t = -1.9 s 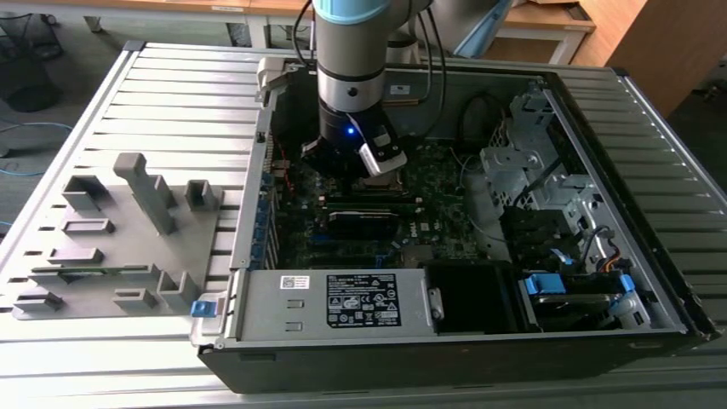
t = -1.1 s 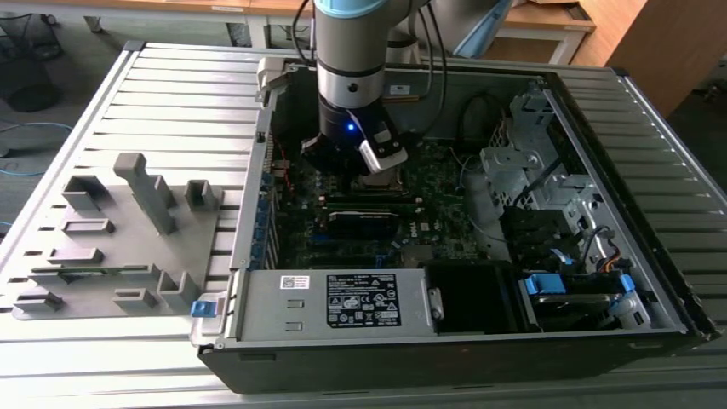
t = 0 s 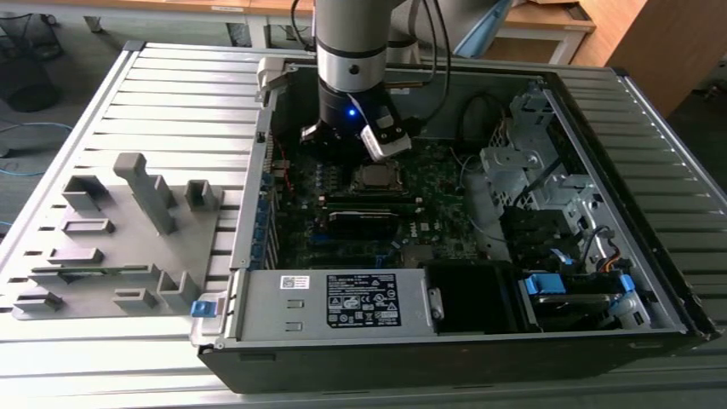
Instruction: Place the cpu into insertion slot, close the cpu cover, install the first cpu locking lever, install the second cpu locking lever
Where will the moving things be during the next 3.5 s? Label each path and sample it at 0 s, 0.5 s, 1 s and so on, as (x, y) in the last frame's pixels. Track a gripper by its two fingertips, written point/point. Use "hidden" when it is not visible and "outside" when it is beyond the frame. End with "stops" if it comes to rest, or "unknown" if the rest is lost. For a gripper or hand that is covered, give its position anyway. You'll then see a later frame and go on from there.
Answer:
gripper: (349, 183)/(348, 183) (350, 183)/(350, 183) (359, 182)/(359, 182) (368, 181)/(368, 181) (377, 179)/(377, 179) (380, 177)/(379, 177) stops

